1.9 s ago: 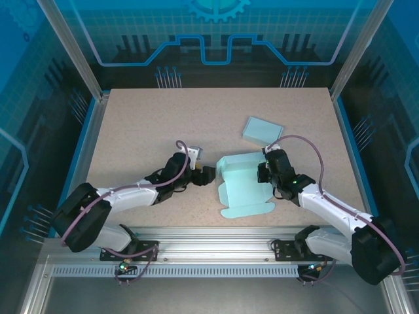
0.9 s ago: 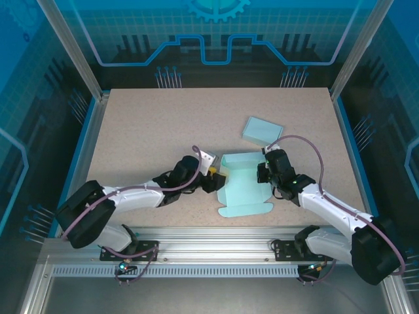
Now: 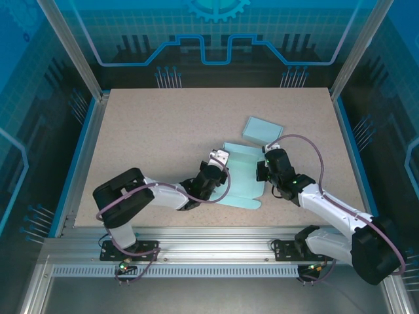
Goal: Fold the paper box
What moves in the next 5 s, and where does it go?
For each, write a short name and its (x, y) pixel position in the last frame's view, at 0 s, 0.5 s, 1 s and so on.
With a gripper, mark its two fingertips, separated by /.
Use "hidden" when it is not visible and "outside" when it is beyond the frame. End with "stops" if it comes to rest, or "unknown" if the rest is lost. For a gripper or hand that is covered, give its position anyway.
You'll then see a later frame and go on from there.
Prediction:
light teal paper box: (240, 175) (234, 168) (230, 170) (231, 175) (232, 180) (232, 181) (235, 191) (231, 189) (232, 179) stops
robot's left gripper: (220, 157)/(222, 157) (214, 149)/(215, 149) (207, 149)/(212, 149) (210, 153)/(217, 154) (208, 154)/(212, 155) (199, 153)/(221, 157) (172, 164)/(192, 167) (167, 165)/(187, 167) (164, 165)/(185, 166) stops
robot's right gripper: (261, 164)/(262, 164) (255, 159)/(256, 159) (250, 161)/(251, 160) (251, 165)/(252, 165) (250, 166)/(251, 166) (249, 162)/(250, 161) (248, 168)/(248, 167) (240, 170)/(241, 169) (242, 167)/(242, 167) (244, 165)/(244, 164) (236, 166)/(241, 158)

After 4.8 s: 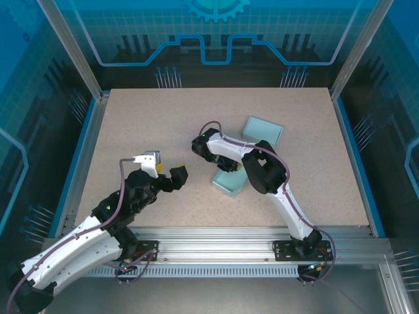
light teal paper box: (231, 177) (229, 178) (226, 178) (226, 178) (229, 178) (232, 178) (234, 175) (234, 172) (234, 172) (234, 172) (228, 166)
robot's left gripper: (162, 164)/(184, 165) (162, 164)/(184, 165) (161, 167)/(182, 168) (171, 176)/(188, 177) (183, 180)/(197, 182) (191, 184)/(205, 186) (212, 195)/(225, 199) (201, 176)/(215, 180) (187, 167)/(201, 168) (195, 167)/(206, 168) (200, 177)/(207, 177)
robot's right gripper: (241, 165)/(243, 161) (231, 166)/(237, 157) (221, 156)/(231, 144) (242, 154)/(269, 141) (270, 175)/(296, 177) (257, 177)/(266, 179) (240, 160)/(245, 161) (261, 156)/(272, 157) (270, 189)/(285, 195) (244, 200)/(260, 204) (231, 189)/(245, 192)

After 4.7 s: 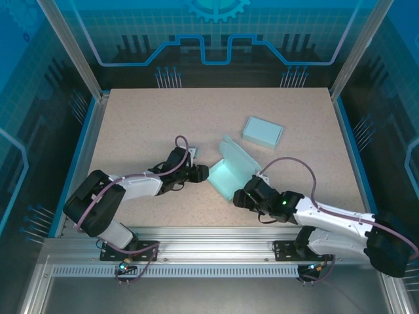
light teal paper box: (234, 172) (225, 162) (220, 161) (220, 161) (220, 162) (220, 162) (220, 161) (219, 159) stops
robot's left gripper: (196, 170)/(206, 171) (205, 182)/(212, 182) (192, 174)/(205, 176) (171, 159)/(186, 163) (183, 151)/(195, 156) (190, 148)/(199, 153) (191, 151)/(196, 154) (192, 151)/(196, 153) (192, 152)/(196, 153) (195, 151)/(196, 151) (197, 151)/(199, 152)
robot's right gripper: (237, 197)/(252, 200) (229, 182)/(242, 185) (238, 176)/(255, 179) (265, 164)/(288, 168) (270, 163)/(291, 169) (252, 158)/(266, 156) (238, 148)/(247, 145) (236, 147)/(245, 144) (234, 144)/(244, 140) (234, 143)/(235, 142) (237, 145)/(238, 145)

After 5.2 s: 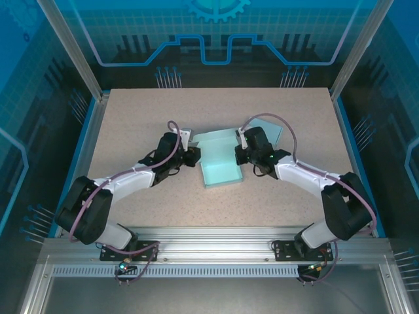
robot's left gripper: (197, 151)/(200, 151) (199, 156)/(204, 156) (187, 161)/(197, 161) (183, 152)/(194, 156) (191, 151)/(199, 155) (188, 144)/(200, 150) (192, 142)/(199, 146) (197, 145)/(198, 145) (200, 147)/(200, 147) (202, 153)/(202, 153) (202, 162)/(203, 162)
robot's right gripper: (238, 148)/(239, 148) (238, 154)/(238, 154) (239, 157)/(240, 156) (240, 156)/(240, 156) (240, 156)/(240, 156) (240, 156)/(240, 156) (240, 156)/(240, 156) (238, 155)/(239, 155) (237, 151)/(237, 151) (236, 155)/(236, 155) (236, 164)/(236, 164)

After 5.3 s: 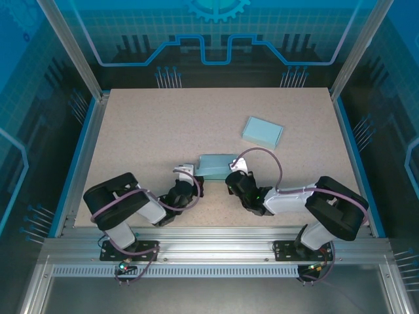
robot's left gripper: (200, 173)/(201, 173) (198, 175)/(203, 176) (190, 182)/(204, 185) (176, 184)/(194, 187) (166, 156)/(189, 159) (183, 147)/(205, 151) (183, 158)/(204, 163) (183, 166)/(203, 168) (187, 168)/(202, 168) (192, 172)/(201, 172) (192, 169)/(194, 168)
robot's right gripper: (235, 173)/(236, 172) (234, 173)/(239, 171) (233, 185)/(251, 180) (253, 184)/(277, 184) (252, 163)/(278, 165) (231, 158)/(255, 156) (230, 167)/(253, 165) (231, 173)/(254, 171) (229, 172)/(251, 172) (229, 175)/(250, 178) (222, 172)/(241, 177)

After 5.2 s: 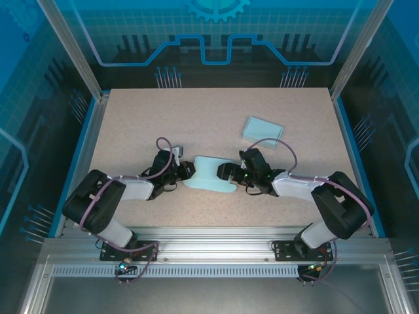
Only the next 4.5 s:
light teal paper box: (211, 173) (211, 171) (213, 169) (217, 169) (222, 169) (226, 169) (227, 169) (228, 169) (222, 174) (215, 179)
robot's left gripper: (192, 167)/(194, 167) (193, 166)/(193, 166) (192, 167)/(193, 167) (189, 167)/(193, 165) (191, 168)/(203, 182) (208, 179)/(216, 201) (216, 168)/(225, 186) (218, 167)/(224, 178) (211, 176)/(214, 185) (204, 177)/(206, 186)
robot's right gripper: (220, 172)/(237, 176) (216, 170)/(232, 175) (213, 166)/(223, 169) (218, 166)/(224, 169) (233, 165)/(238, 170) (233, 167)/(239, 173) (234, 168)/(239, 174) (235, 166)/(242, 174) (241, 161)/(254, 175) (252, 164)/(269, 174)

